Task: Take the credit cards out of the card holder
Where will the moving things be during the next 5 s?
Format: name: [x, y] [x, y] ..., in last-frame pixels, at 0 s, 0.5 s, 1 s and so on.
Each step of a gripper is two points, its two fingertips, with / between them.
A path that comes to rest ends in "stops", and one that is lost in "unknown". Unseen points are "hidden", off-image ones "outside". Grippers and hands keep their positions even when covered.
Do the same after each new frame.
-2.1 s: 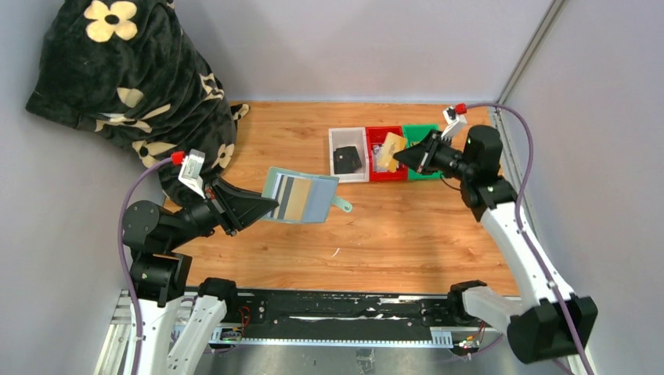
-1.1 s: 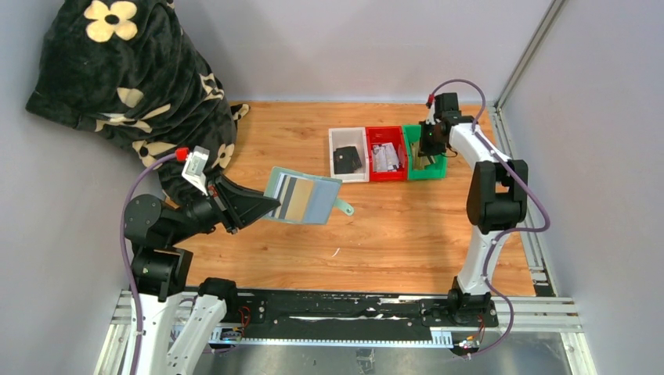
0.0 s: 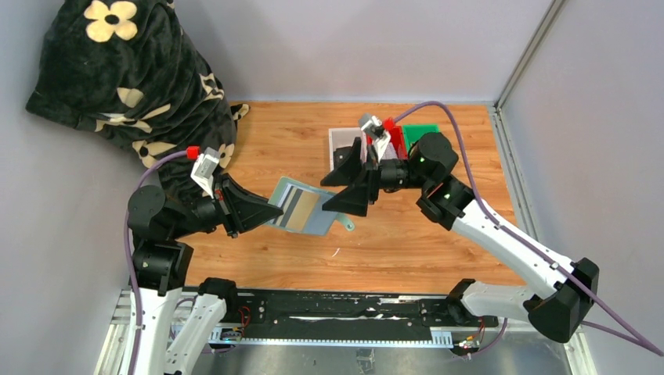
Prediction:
mint green card holder: [304, 207] [306, 208] [301, 206] [298, 205] [295, 206] [291, 205] [290, 210] [290, 216] [287, 211] [281, 195] [279, 189]
white card with black stripe: [292, 204] [293, 204] [288, 202] [286, 200] [284, 199] [279, 200] [278, 205] [277, 213] [277, 209] [271, 195] [269, 190]
robot's left gripper: [283, 209]/[283, 209] [283, 207]/[283, 207] [275, 201]/[275, 201] [276, 205]/[276, 205] [276, 204]/[281, 215] [262, 193]/[271, 201] [268, 198]/[276, 209] [278, 207]/[279, 210] [278, 206]/[278, 206] [269, 188]/[269, 188] [270, 184]/[270, 184]
robot's right gripper: [322, 205]/[320, 183] [313, 207]/[313, 206] [302, 216]/[303, 209] [300, 208]/[300, 208] [297, 208]/[298, 208] [295, 213]/[296, 213] [296, 217]/[297, 216] [295, 226]/[295, 225] [322, 209]/[328, 197] [334, 186]/[339, 176] [295, 199]/[294, 195]

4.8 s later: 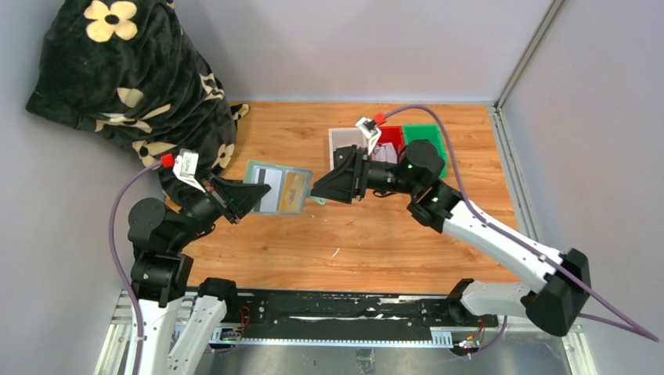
white card with black stripe: [269, 190] [270, 190] [270, 190] [269, 188] [268, 187] [277, 184] [282, 191] stops
robot's right gripper: [311, 192]/[312, 187] [287, 204]/[286, 201] [277, 204]/[276, 203] [275, 200]/[274, 200] [274, 199]/[274, 199] [281, 200]/[281, 200] [287, 206]/[287, 206] [289, 207]/[288, 205] [284, 201]/[283, 201] [287, 204]/[287, 204] [290, 205]/[290, 205]

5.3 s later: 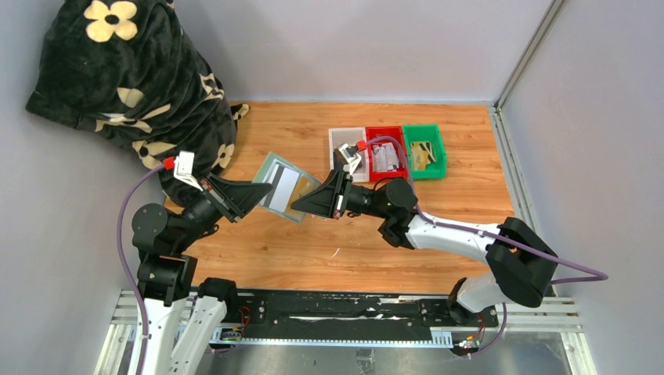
mint green card holder: [287, 187] [286, 187] [284, 185] [282, 185] [284, 187] [284, 187] [283, 186] [282, 189] [280, 188] [279, 192] [282, 204]
white card with black stripe: [281, 187] [280, 187] [279, 186] [278, 185] [280, 188] [279, 188] [278, 186] [278, 188] [276, 187] [277, 191] [282, 203]
robot's left gripper: [271, 184]/[271, 184] [271, 184]/[271, 184] [270, 183]/[270, 183] [268, 182]/[268, 182] [268, 183]/[268, 183] [268, 182]/[268, 182] [267, 180]/[267, 180] [266, 179]/[266, 179] [265, 178]/[265, 178] [266, 185]/[266, 185] [274, 198]/[274, 198]
robot's right gripper: [292, 206]/[292, 206] [289, 200]/[288, 199] [288, 204]/[287, 203] [283, 198]/[282, 197] [286, 201]/[286, 201] [285, 200]/[285, 200] [284, 200]/[284, 200] [281, 205]/[281, 205] [280, 204]/[280, 204] [307, 203]/[309, 184] [298, 214]/[300, 188]

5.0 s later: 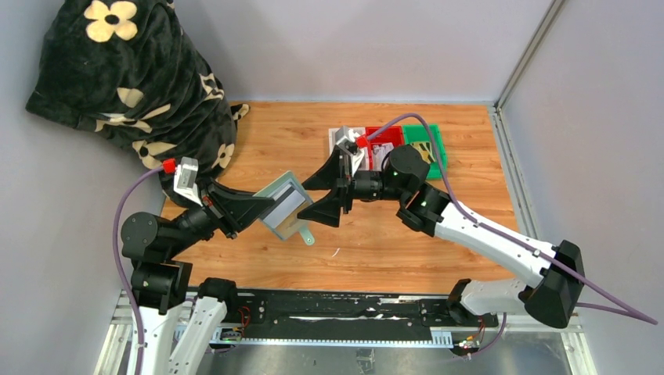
mint green card holder: [282, 205] [292, 212] [299, 223] [299, 224] [294, 207] [288, 189] [285, 187] [282, 189] stops
white card with black stripe: [282, 204] [284, 210] [287, 223] [285, 226] [281, 209] [278, 193] [275, 193] [273, 195] [277, 197] [285, 198] [288, 197]
robot's left gripper: [274, 198]/[274, 198] [275, 200]/[276, 202] [283, 212]/[287, 224] [287, 232]/[288, 235] [288, 218]/[288, 219] [284, 198]/[284, 198] [284, 205]/[284, 205] [281, 204]/[281, 206] stops
robot's right gripper: [298, 214]/[299, 188] [297, 215]/[297, 215] [302, 222]/[302, 222] [297, 225]/[297, 225] [306, 217]/[312, 189] [297, 214]/[301, 196] [288, 208]/[289, 195] [283, 196]/[283, 196] [288, 200]/[288, 200] [294, 201]/[294, 201] [298, 203]/[297, 198]

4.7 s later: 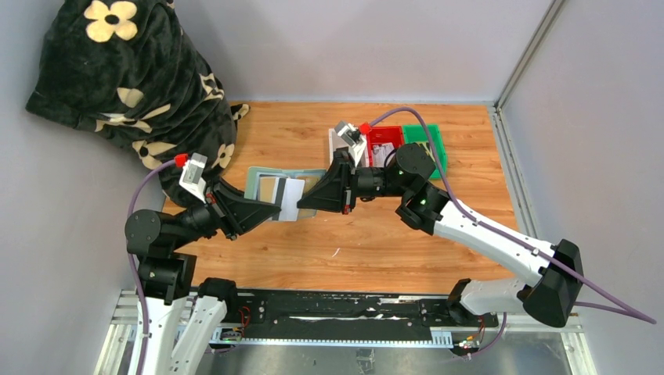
mint green card holder: [284, 193] [276, 190] [275, 189] [278, 189] [280, 189] [280, 189] [280, 189] [280, 189] [276, 185] [271, 173] [268, 170]
white card with black stripe: [288, 198] [287, 196] [301, 187] [331, 165] [363, 143] [380, 146] [389, 143] [385, 152] [386, 156] hidden [386, 156]
robot's left gripper: [280, 206]/[280, 207] [278, 202]/[278, 203] [278, 201]/[278, 201] [276, 200]/[277, 201] [275, 201]/[275, 202] [274, 201]/[275, 202] [274, 201]/[275, 202] [274, 201]/[274, 202] [272, 198]/[272, 199] [268, 185]/[269, 185] [267, 182]/[267, 182]
robot's right gripper: [298, 202]/[298, 202] [295, 201]/[293, 194] [296, 196]/[296, 196] [343, 166]/[343, 166] [355, 144]/[355, 144] [386, 147]/[386, 147] [389, 147]/[389, 147] [382, 152]/[386, 152] [365, 128]/[384, 126] [332, 171]/[331, 160] [318, 188]/[310, 174]

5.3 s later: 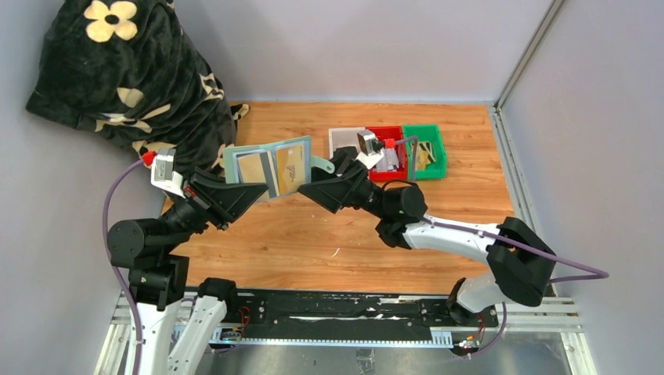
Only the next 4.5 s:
mint green card holder: [268, 170] [275, 172] [296, 211] [285, 232] [277, 232] [281, 218] [283, 213] [287, 212] [293, 213] [299, 214]
robot's left gripper: [266, 183]/[266, 183] [264, 184]/[276, 202] [260, 193]/[274, 220] [278, 208]/[283, 227] [282, 224]/[283, 225] [281, 201]/[281, 201] [275, 193]/[275, 193] [274, 190]/[279, 201] [283, 213]/[284, 218] [283, 215]/[283, 215]
robot's right gripper: [300, 187]/[293, 175] [303, 178]/[303, 178] [315, 204]/[315, 203] [300, 218]/[300, 217] [288, 225]/[287, 218] [296, 214]/[293, 199] [290, 190]/[289, 190] [293, 196]/[293, 196] [298, 207]/[298, 207] [299, 207]/[297, 193]

